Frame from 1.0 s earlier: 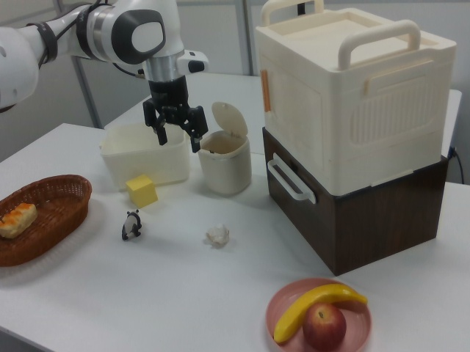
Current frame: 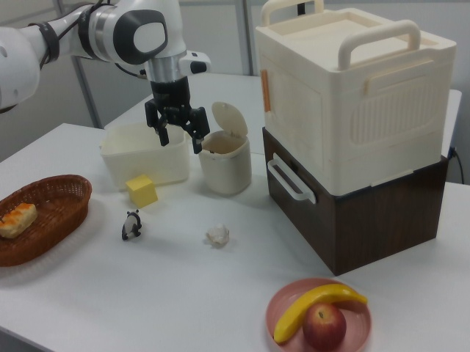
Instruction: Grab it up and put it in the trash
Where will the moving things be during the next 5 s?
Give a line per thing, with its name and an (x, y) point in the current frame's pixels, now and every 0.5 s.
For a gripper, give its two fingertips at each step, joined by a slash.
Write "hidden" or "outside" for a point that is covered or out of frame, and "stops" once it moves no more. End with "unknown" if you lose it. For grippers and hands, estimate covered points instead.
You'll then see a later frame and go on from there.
crumpled white paper ball: (217, 235) (217, 235) (217, 235) (217, 235) (217, 235) (218, 233) (218, 219) (216, 178) (214, 138) hidden hidden
robot gripper: (164, 144)/(198, 153) (167, 157)/(201, 164) (170, 169)/(204, 176) (177, 187)/(210, 192) (189, 213)/(222, 217) (202, 229)/(227, 231) (215, 215)/(223, 217) (215, 175)/(221, 177) (216, 134)/(219, 137) (195, 138)/(208, 142) (174, 141)/(196, 147)

